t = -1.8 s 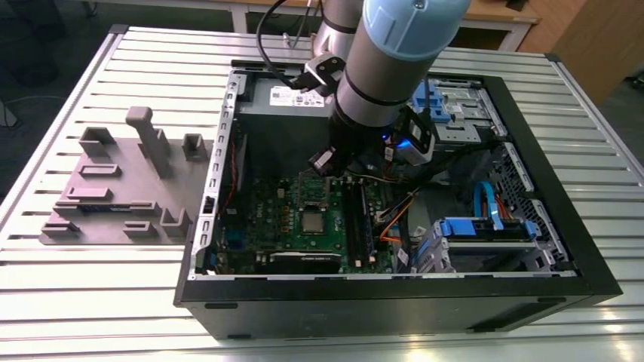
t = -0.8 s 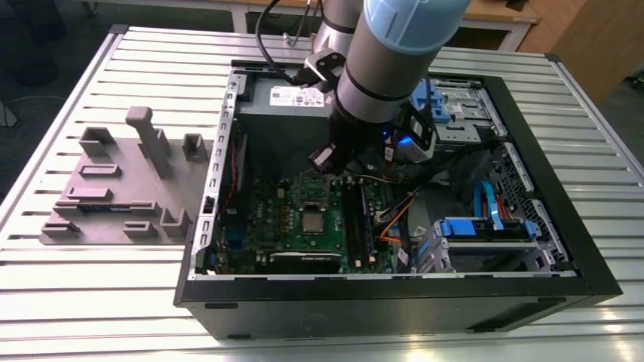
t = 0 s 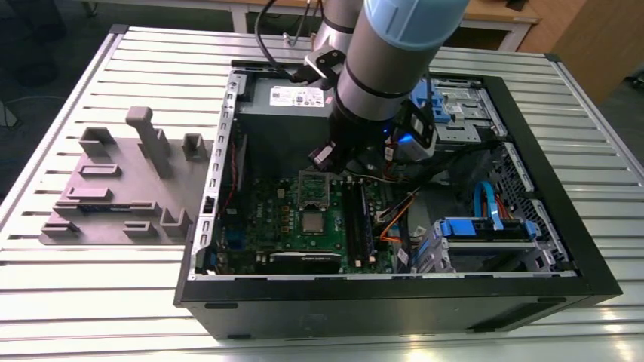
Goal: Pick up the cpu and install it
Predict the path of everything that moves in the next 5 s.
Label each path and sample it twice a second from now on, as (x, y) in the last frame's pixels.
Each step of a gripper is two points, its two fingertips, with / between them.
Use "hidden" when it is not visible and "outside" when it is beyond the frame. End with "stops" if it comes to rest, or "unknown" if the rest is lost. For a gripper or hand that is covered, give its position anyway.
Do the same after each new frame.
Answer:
metal CPU socket cover: (313, 189) (313, 189) (313, 190) (313, 190) (313, 191) (313, 192) (313, 194) (313, 196) (313, 198) (313, 201) (313, 204)
gripper: (339, 170)/(339, 170) (339, 170)/(339, 170) (338, 171)/(338, 172) (338, 173)/(338, 173) (338, 175)/(338, 175) (338, 178)/(338, 178) (338, 181)/(338, 181) (338, 184)/(338, 185) (339, 188)/(339, 188) (339, 192)/(339, 192) (339, 195)/(339, 195)

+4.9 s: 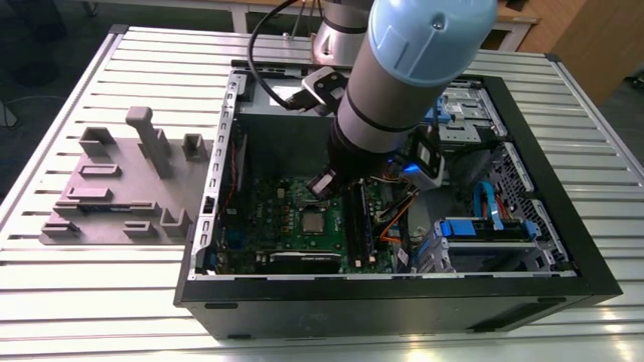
metal CPU socket cover: (313, 203) (313, 217) (313, 223) stops
gripper: (339, 194)/(339, 194) (339, 197)/(339, 197) (332, 197)/(332, 197) (325, 197)/(325, 198) stops

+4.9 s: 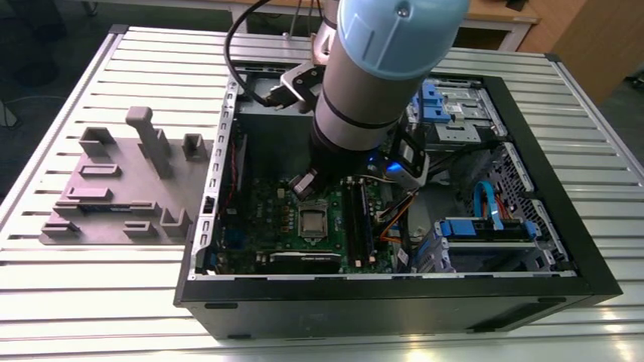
gripper: (325, 194)/(325, 194) (326, 190)/(326, 190) (325, 191)/(325, 191) (325, 192)/(324, 192) (327, 192)/(327, 192) (334, 189)/(334, 189) (338, 182)/(338, 182) (341, 179)/(341, 179) stops

